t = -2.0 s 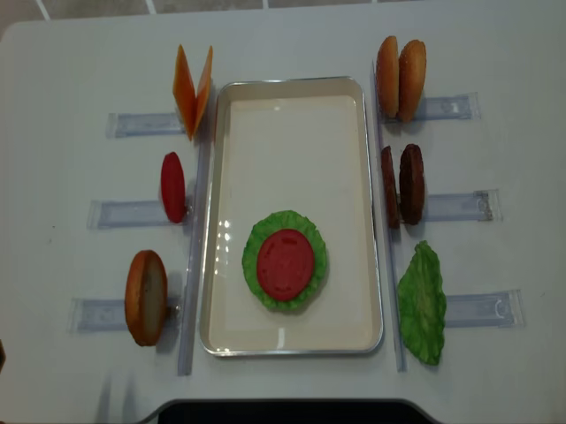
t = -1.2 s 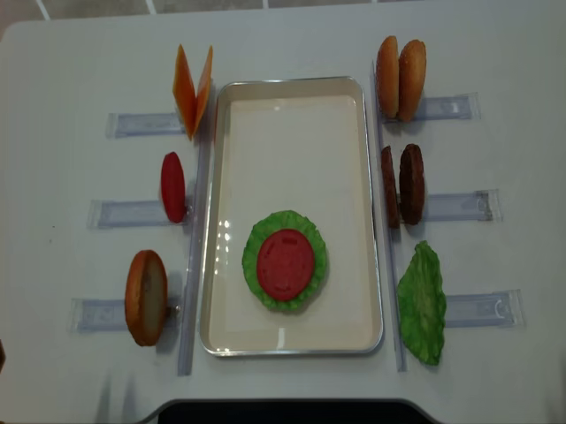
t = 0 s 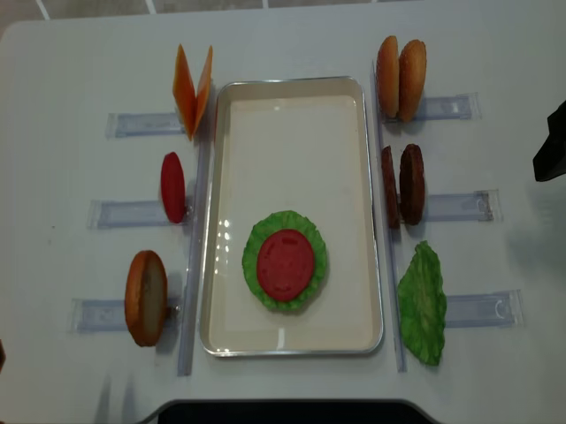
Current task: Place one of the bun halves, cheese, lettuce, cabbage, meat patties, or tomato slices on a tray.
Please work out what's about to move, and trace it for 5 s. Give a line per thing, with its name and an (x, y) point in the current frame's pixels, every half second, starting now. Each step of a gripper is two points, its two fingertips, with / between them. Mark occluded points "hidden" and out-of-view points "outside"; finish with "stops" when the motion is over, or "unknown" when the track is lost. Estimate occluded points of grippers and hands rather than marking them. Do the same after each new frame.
black robot gripper: (538, 177)/(564, 181) (507, 146)/(564, 148) (452, 160)/(518, 157) (397, 174)/(472, 167) (341, 187)/(426, 177) (348, 177)/(428, 168) (343, 183)/(419, 175) (348, 183)/(420, 174) (359, 185)/(419, 175) (373, 183)/(406, 177) (384, 183)/(397, 180)

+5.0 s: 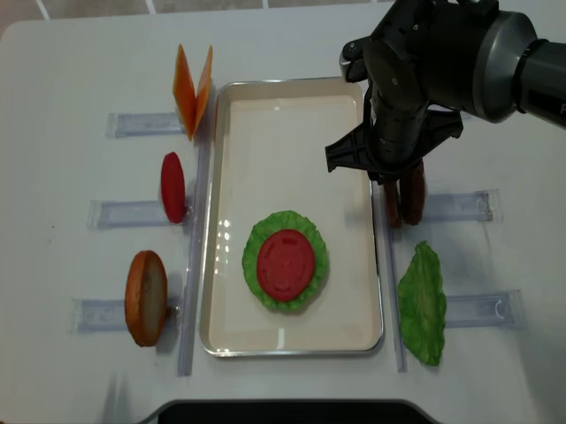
brown meat patty: (391, 186) (373, 186) (355, 185) (280, 204) (262, 231) (269, 249) (271, 261) (271, 263) (273, 264) (277, 265) (279, 265)
black robot gripper: (384, 183)/(397, 180) (366, 176)/(379, 176) (349, 169)/(360, 172) (274, 182)/(284, 188) (260, 217)/(268, 220) (266, 235)/(273, 239) (268, 244)/(275, 249) (267, 245)/(276, 251) (302, 214)/(321, 222) (351, 171)/(383, 182) (450, 156)/(502, 165)

